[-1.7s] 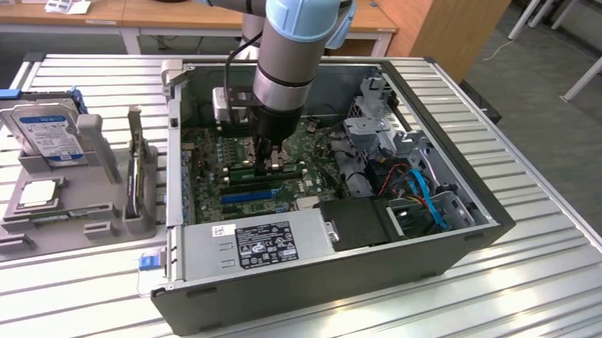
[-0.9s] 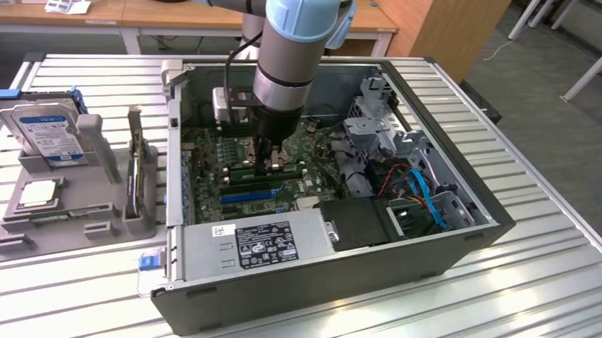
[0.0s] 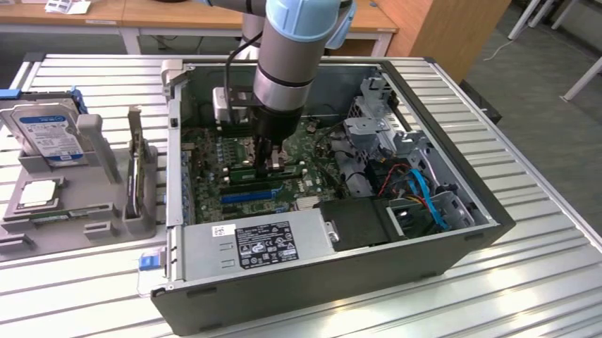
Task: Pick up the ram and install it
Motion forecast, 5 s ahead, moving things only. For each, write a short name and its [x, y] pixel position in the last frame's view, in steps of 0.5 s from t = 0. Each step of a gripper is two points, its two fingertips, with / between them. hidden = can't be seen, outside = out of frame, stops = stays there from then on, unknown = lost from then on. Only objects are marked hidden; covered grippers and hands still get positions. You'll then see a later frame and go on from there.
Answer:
gripper: [259, 168]/[260, 176] [259, 164]/[260, 171] [260, 155]/[261, 163] [260, 147]/[262, 154] [261, 144]/[262, 152] stops

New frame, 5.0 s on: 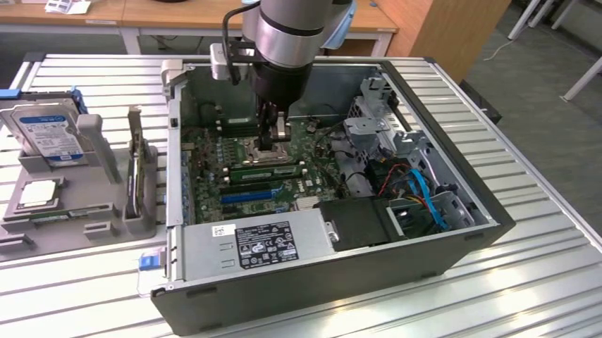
gripper: [264, 147]/[264, 147] [265, 147]/[265, 147] [278, 146]/[278, 146] [290, 145]/[290, 145] [301, 144]/[301, 145] [303, 145]/[304, 146] [302, 149]/[303, 149] [301, 153]/[301, 153] [300, 156]/[300, 156] [299, 159]/[299, 160] [299, 162]/[299, 162]

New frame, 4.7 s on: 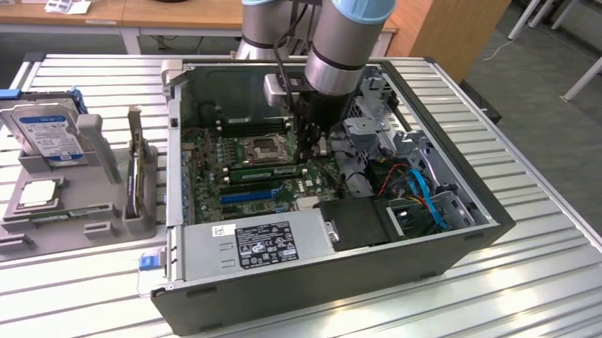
gripper: [299, 161]/[299, 161] [298, 159]/[298, 160] [298, 161]/[298, 161] [297, 164]/[297, 164] [297, 165]/[297, 165] [295, 162]/[295, 163] [284, 164]/[284, 164] [273, 164]/[273, 164] [261, 164]/[261, 164] [248, 166]/[248, 167] [242, 168]/[242, 168]

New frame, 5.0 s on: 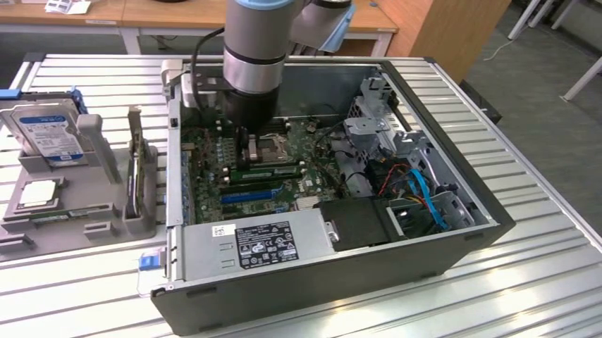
gripper: [242, 168]/[242, 168] [242, 172]/[242, 172] [242, 174]/[242, 174] [242, 172]/[242, 172] [242, 172]/[242, 172] [242, 174]/[242, 174] [242, 174]/[242, 174] [242, 166]/[242, 166] [246, 164]/[246, 164] [258, 163]/[258, 163] [270, 161]/[270, 161]

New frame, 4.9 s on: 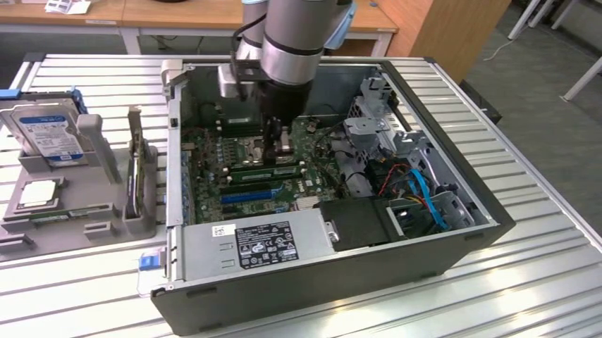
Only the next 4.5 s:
gripper: [268, 161]/[268, 162] [275, 160]/[275, 160] [276, 159]/[276, 159] [278, 153]/[278, 153] [279, 144]/[279, 144] [280, 134]/[280, 134] [281, 126]/[282, 126] stops

